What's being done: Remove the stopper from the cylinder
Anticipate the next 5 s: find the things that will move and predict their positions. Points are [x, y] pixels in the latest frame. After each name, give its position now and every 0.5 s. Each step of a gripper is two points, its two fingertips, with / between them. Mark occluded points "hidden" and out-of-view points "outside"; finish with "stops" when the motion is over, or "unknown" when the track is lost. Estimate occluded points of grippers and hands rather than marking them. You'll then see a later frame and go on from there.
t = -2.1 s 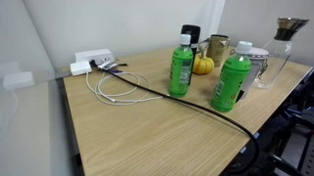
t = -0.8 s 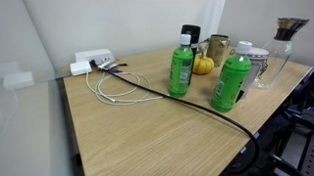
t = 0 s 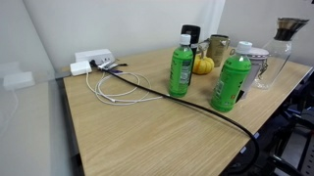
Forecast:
black robot gripper: [312, 3]/[312, 5] [305, 1]/[312, 3] [301, 3]/[310, 5] [297, 6]/[306, 8] [297, 8]/[306, 9] [295, 14]/[302, 15] [291, 17]/[298, 18] [288, 22]/[293, 23] stops

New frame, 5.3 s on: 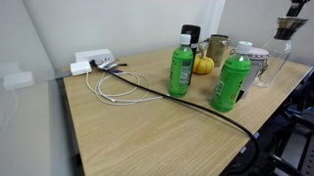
round metal stopper: hidden hidden hidden hidden hidden hidden hidden [291, 1] [298, 8] [303, 32] [298, 50]
black robot gripper: [287, 20]/[292, 21] [287, 20]/[292, 21] [287, 23]/[292, 24] [287, 23]/[293, 24] [288, 23]/[294, 24] [288, 15]/[294, 16] [288, 7]/[294, 7] [290, 0]/[295, 0] [299, 5]/[304, 6] [303, 28]/[308, 29] [298, 47]/[304, 48]

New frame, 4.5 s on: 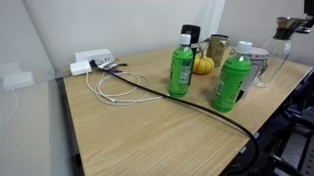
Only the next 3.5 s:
round metal stopper: [303, 30] [299, 49] [292, 60] [285, 69] [277, 74] [275, 75] stops
black robot gripper: [304, 26]/[309, 27] [299, 46]/[304, 47] [291, 57]/[296, 58] [284, 66]/[289, 67] [277, 69]/[283, 71] [273, 64]/[287, 67] [284, 43]/[297, 47] [301, 16]/[309, 19]

